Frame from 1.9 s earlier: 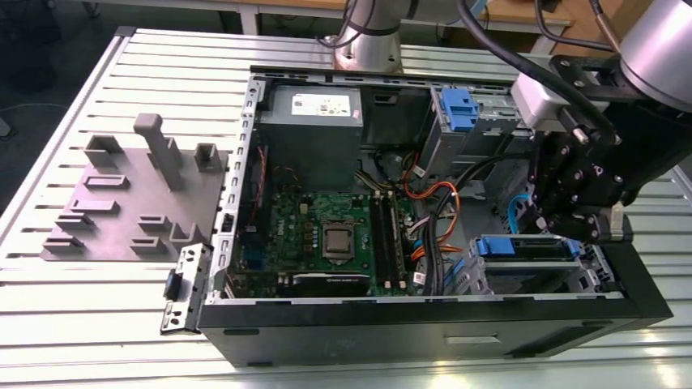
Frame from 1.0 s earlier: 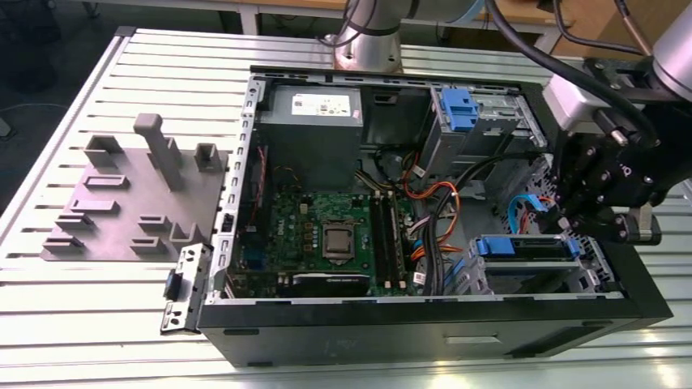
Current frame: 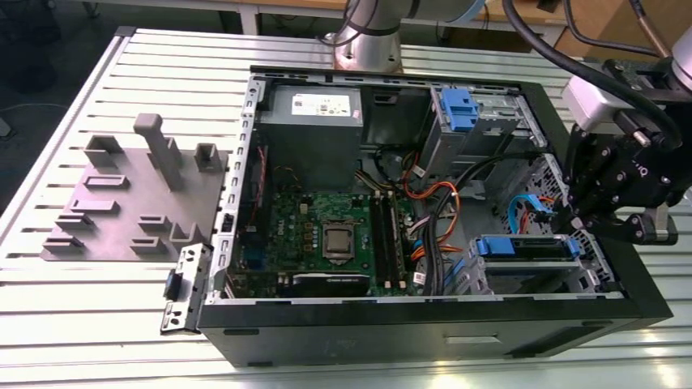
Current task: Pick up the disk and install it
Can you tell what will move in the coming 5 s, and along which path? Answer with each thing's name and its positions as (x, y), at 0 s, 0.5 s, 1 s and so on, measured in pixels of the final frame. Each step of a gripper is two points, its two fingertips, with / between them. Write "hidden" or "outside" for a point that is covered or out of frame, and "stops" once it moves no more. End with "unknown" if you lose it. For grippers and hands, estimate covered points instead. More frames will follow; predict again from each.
gripper: (562, 228)/(562, 228) (562, 228)/(562, 228) (562, 228)/(563, 228) (563, 227)/(563, 227) (566, 224)/(566, 224) (562, 215)/(563, 216) (561, 207)/(562, 208) (557, 201)/(557, 201) (556, 198)/(557, 199) (559, 200)/(559, 201) (556, 195)/(561, 205)

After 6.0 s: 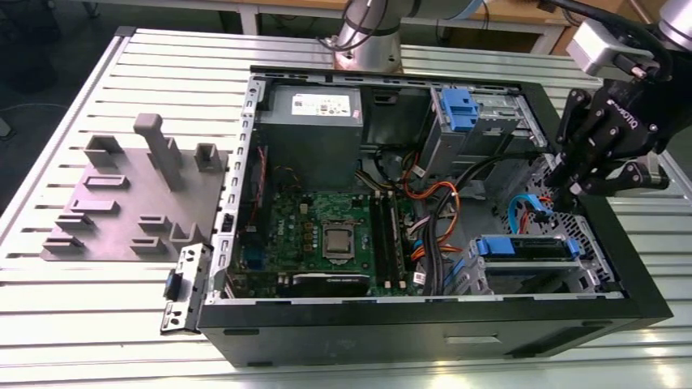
gripper: (554, 186)/(561, 200) (556, 192)/(564, 205) (558, 195)/(566, 209) (559, 199)/(567, 212) (559, 199)/(567, 212) (559, 197)/(567, 211) (560, 201)/(565, 208) (561, 202)/(564, 207) (560, 202)/(563, 207) (554, 203)/(556, 207) (553, 203)/(556, 207)

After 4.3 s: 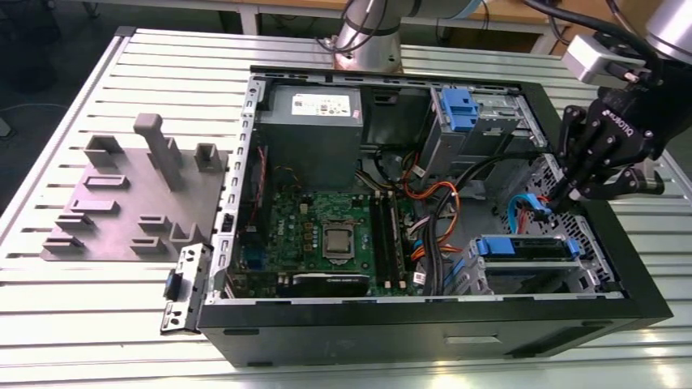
gripper: (557, 202)/(560, 207) (553, 203)/(556, 207) (553, 203)/(556, 207) (553, 203)/(556, 207) (554, 203)/(557, 207) (557, 205)/(560, 209) (557, 207)/(559, 211) (553, 209)/(556, 213) (552, 212)/(555, 217) (553, 216)/(556, 221) (554, 218)/(556, 223)

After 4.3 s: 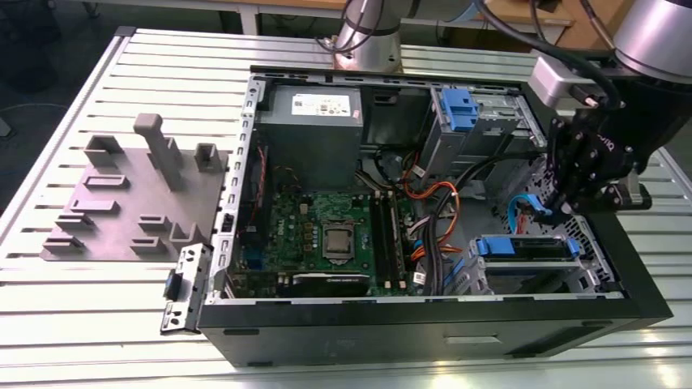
gripper: (553, 215)/(556, 219) (553, 217)/(556, 222) (555, 221)/(557, 226) (554, 224)/(557, 229) (557, 228)/(560, 233) stops

